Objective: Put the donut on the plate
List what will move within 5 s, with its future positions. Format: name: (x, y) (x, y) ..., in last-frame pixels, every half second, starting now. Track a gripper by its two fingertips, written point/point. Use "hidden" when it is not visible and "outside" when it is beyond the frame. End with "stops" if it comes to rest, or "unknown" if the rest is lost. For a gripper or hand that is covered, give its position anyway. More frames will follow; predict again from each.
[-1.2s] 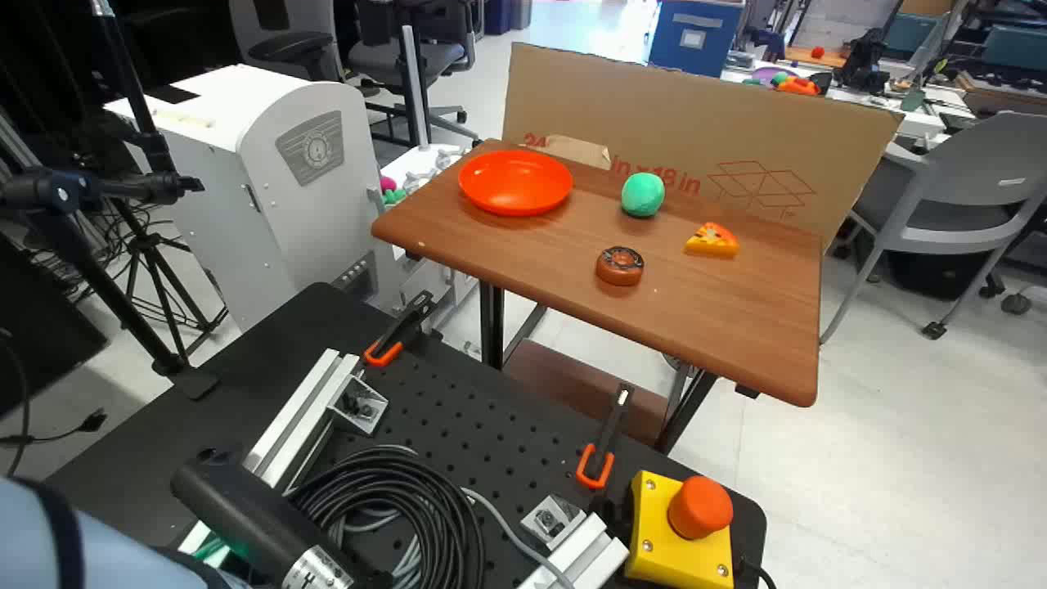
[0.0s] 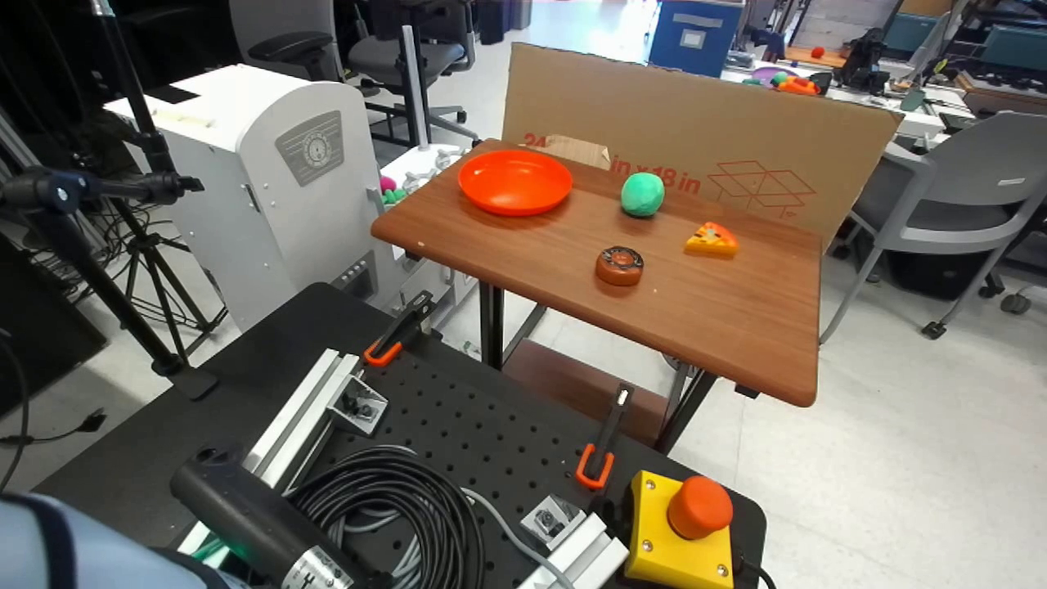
brown sprinkled donut: (618, 265) (618, 265) (618, 265) (618, 265) (618, 265) (616, 263) (613, 260) (595, 230) (560, 169) (534, 137) (527, 164)
gripper: (490, 42)/(395, 40) (632, 81)/(540, 69) (684, 153)/(602, 133) (685, 209)/(613, 188) (669, 246)/(605, 225) (642, 271)/(581, 251) (632, 276)/(585, 261) (627, 259)/(584, 247) (577, 163)/(535, 154) (558, 142)/(520, 135) (547, 175)/(513, 168)

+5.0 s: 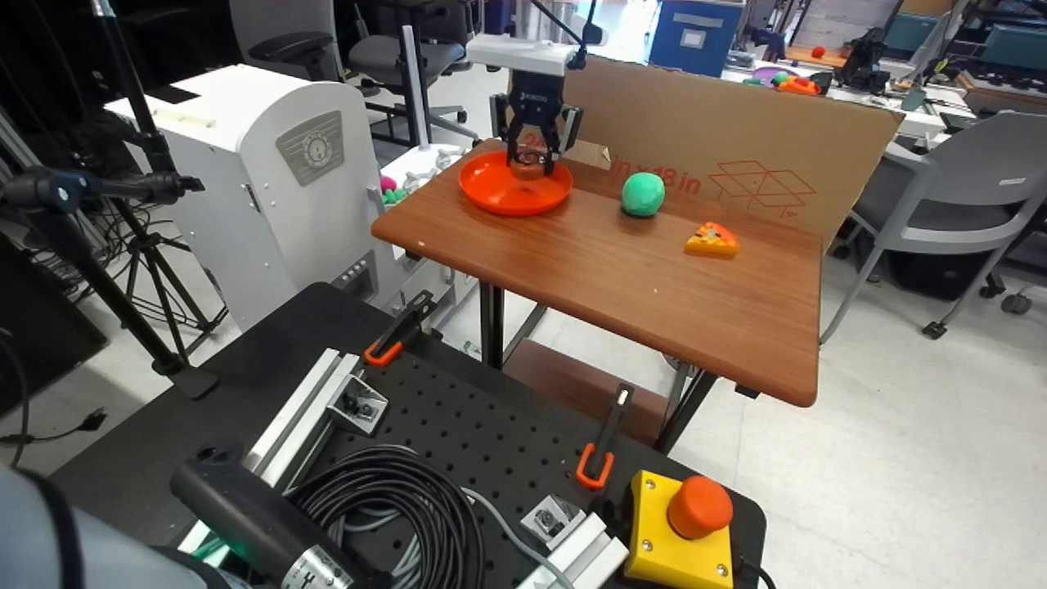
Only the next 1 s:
gripper: (547, 175)/(513, 168) (545, 185)/(508, 177) (537, 174)/(488, 164)

